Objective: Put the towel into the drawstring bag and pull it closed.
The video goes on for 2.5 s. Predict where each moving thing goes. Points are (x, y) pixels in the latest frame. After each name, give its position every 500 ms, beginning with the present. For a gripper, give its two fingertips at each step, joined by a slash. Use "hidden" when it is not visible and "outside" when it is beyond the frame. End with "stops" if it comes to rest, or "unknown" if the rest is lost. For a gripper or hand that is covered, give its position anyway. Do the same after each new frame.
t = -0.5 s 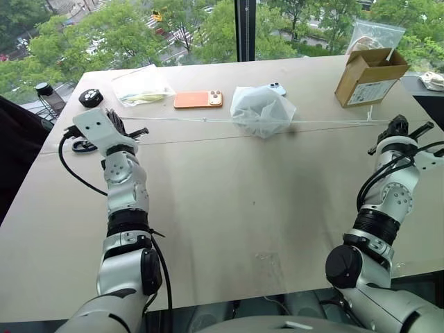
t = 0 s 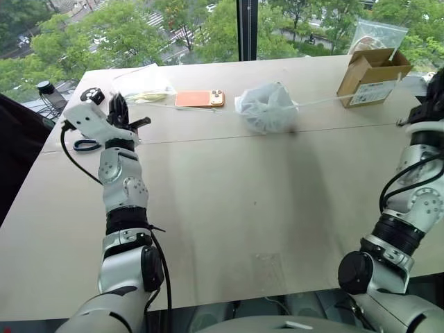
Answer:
translucent white drawstring bag: (267, 108) (265, 121) (264, 146) (264, 171) (267, 176) (268, 176)
left gripper: (115, 95)/(119, 94) (119, 94)/(123, 92) (141, 131)/(151, 136) (164, 168)/(180, 180) (164, 190)/(181, 207) (161, 196)/(179, 215)
right gripper: (443, 68)/(441, 69) (432, 74)/(428, 74) (388, 124)/(385, 125) (343, 174)/(341, 176) (349, 200)/(347, 207) (362, 202)/(361, 210)

